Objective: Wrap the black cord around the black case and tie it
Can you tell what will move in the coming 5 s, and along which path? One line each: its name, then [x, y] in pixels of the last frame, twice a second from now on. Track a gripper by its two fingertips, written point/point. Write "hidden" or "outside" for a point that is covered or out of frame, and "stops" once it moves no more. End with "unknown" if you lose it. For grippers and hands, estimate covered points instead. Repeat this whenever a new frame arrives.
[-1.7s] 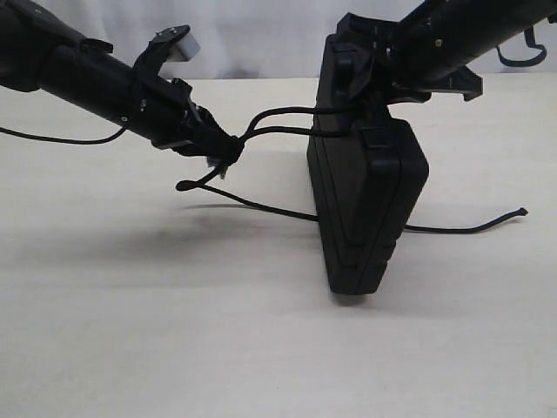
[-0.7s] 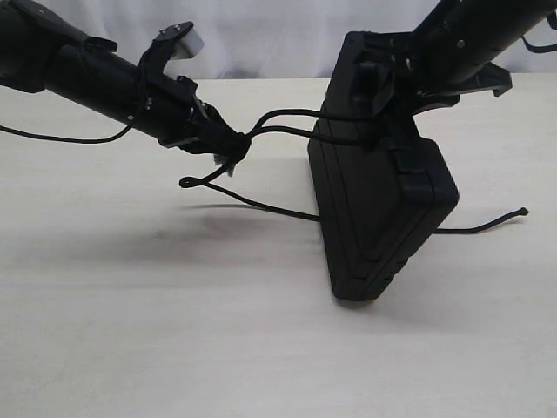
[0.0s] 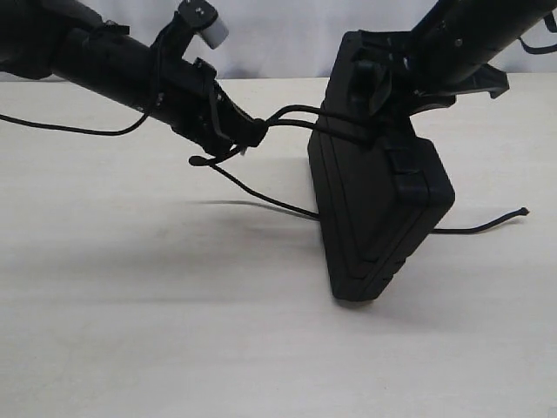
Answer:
black cord: [312, 170] [331, 175] [350, 180] [366, 185] [368, 186] [370, 187] [372, 190] stops
robot's left gripper: [260, 134]/[264, 140] [296, 143]/[300, 151] [335, 139]/[339, 147] [355, 138]/[361, 150] [317, 136]/[317, 181] [323, 148]/[324, 151] [348, 136]/[349, 138] [355, 123]/[362, 141] [301, 105]/[308, 152] [319, 135]/[320, 137] [348, 149]/[348, 150]
robot's right gripper: [370, 111]/[390, 116] [365, 112]/[385, 117] [364, 112]/[384, 117] [364, 111]/[383, 116] [363, 111]/[383, 116] [363, 111]/[383, 116] [363, 111]/[382, 116] [362, 111]/[382, 115] [362, 111]/[382, 115] [355, 111]/[374, 116] [354, 111]/[373, 117]

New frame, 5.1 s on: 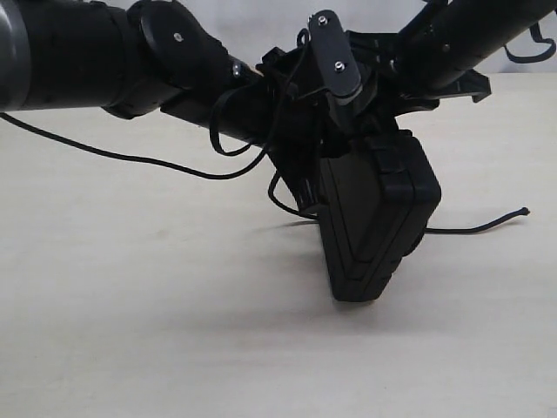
black plastic case: [368, 172] [351, 175] [344, 199] [341, 225] [339, 228] [337, 232] stops
black cord: [370, 193] [363, 196] [368, 204] [374, 212] [372, 216] [371, 221] [370, 223] [370, 221] [367, 212] [359, 196] [352, 191]
robot's left gripper: [348, 147]/[348, 149] [303, 95]/[312, 133] [227, 58]/[238, 94] [226, 56]/[239, 91] [227, 58]/[240, 93] [232, 73]/[245, 107] [286, 167]/[290, 199] [326, 232]/[328, 265] [322, 198]/[327, 207] [333, 137]/[340, 150] [297, 109]/[304, 120]
robot's right gripper: [354, 111]/[373, 117] [338, 112]/[357, 116] [240, 159]/[255, 162] [250, 214]/[262, 215] [233, 201]/[270, 201] [389, 134]/[431, 132] [484, 213]/[526, 223] [469, 209]/[509, 221] [469, 206]/[509, 217] [471, 226]/[507, 244] [455, 206]/[481, 230]

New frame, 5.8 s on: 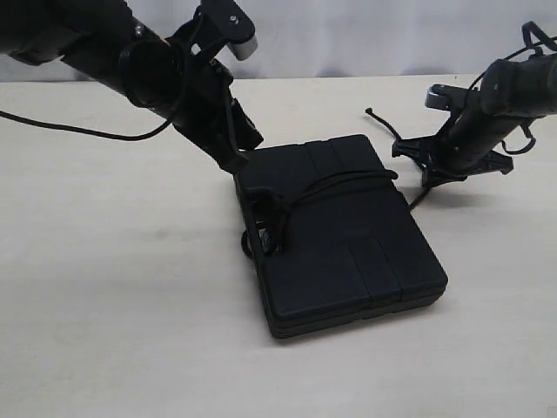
black cord: [341, 183] [344, 183] [346, 183] [344, 172] [340, 158] [330, 154] [319, 149] [312, 146] [306, 152] [306, 144] [311, 142]
robot's left gripper: [253, 133]/[259, 143] [316, 160]/[317, 174] [321, 168]/[327, 205] [331, 189]/[332, 191] [314, 154]/[315, 155] [300, 137]/[301, 137] [282, 130]/[283, 130] [266, 124]/[267, 124] [260, 124]/[261, 124] [269, 124]/[270, 125] [291, 141]/[292, 142]
robot's right gripper: [424, 199]/[427, 199] [416, 182]/[420, 182] [422, 183]/[425, 183] [427, 185]/[430, 185] [434, 171]/[437, 171] [434, 172]/[437, 172] [407, 167]/[411, 166] [413, 185]/[416, 184] [397, 185]/[400, 183] [383, 177]/[386, 175] [380, 150]/[383, 149]

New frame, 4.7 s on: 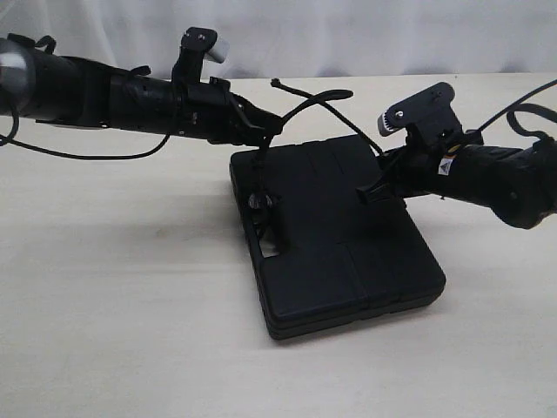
black plastic case: [334, 234] [332, 233] [329, 234] [325, 235] [321, 235] [311, 240] [301, 244] stops
black cord: [306, 141] [313, 142] [312, 147] [310, 152] [309, 157] [302, 162] [295, 167] [294, 167] [296, 163] [296, 168] [296, 175]
robot's left gripper: [283, 125]/[284, 125] [294, 151]/[294, 152] [300, 161]/[307, 194] [301, 144]/[308, 181] [289, 110]/[313, 130] [300, 112]/[323, 131] [294, 111]/[317, 131] [316, 121]/[317, 122] [319, 121]/[320, 122] stops
robot's right gripper: [381, 162]/[384, 160] [378, 146]/[381, 145] [361, 146]/[365, 144] [360, 146]/[363, 145] [355, 149]/[358, 148] [333, 154]/[336, 152] [318, 163]/[320, 161] [315, 165]/[317, 163] [314, 183]/[338, 156] [342, 152]/[373, 129] [308, 160]/[335, 140]

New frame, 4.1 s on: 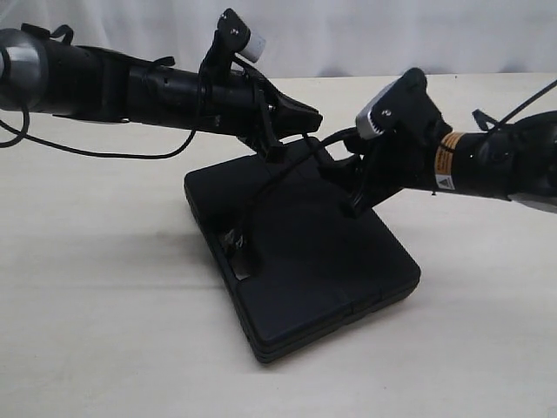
black plastic case: [299, 245] [298, 246] [297, 247] [294, 248] [288, 249] stops
black cord: [296, 162] [296, 169] [296, 177] [301, 181] [326, 173] [337, 176] [350, 178] [362, 179] [366, 180] [361, 181] [348, 181]
robot's left gripper: [319, 121]/[320, 122] [319, 121]/[320, 122] [327, 122]/[328, 123] [334, 124]/[335, 127] [309, 184]/[305, 223] [281, 203]/[280, 205] [254, 214]/[254, 214] [242, 209]/[242, 209] [248, 191]/[249, 210] [257, 188]/[259, 208] [260, 186]/[262, 206]
robot's right gripper: [318, 170]/[344, 144] [332, 148]/[363, 126] [309, 159]/[336, 139] [329, 125]/[332, 123] [382, 111]/[385, 110] [400, 73]/[403, 72] [481, 108]/[484, 108] [555, 88]/outside outside [445, 153]/[496, 128] [373, 183]/[404, 148]

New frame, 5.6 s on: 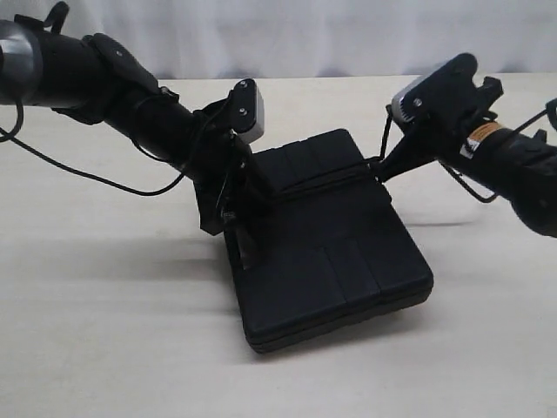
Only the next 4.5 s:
black plastic case: [323, 239] [322, 225] [322, 230] [328, 235] stops
black cord: [359, 169] [357, 152] [363, 157] [379, 169] [388, 175] stops
robot's left gripper: [271, 193]/[271, 214] [317, 113]/[334, 149] [320, 175]/[320, 175] [295, 186]/[295, 186] [293, 190]/[293, 190] [293, 190]/[293, 190] [293, 190]/[293, 190] [311, 155]/[311, 155] [320, 152]/[320, 152] [264, 59]/[264, 59]
robot's right gripper: [390, 107]/[393, 105] [385, 85]/[388, 83] [384, 84]/[387, 82] [410, 73]/[413, 72] [510, 132]/[530, 125] outside outside [444, 108]/[476, 105] [437, 134]/[440, 134] [487, 48]/[490, 48]

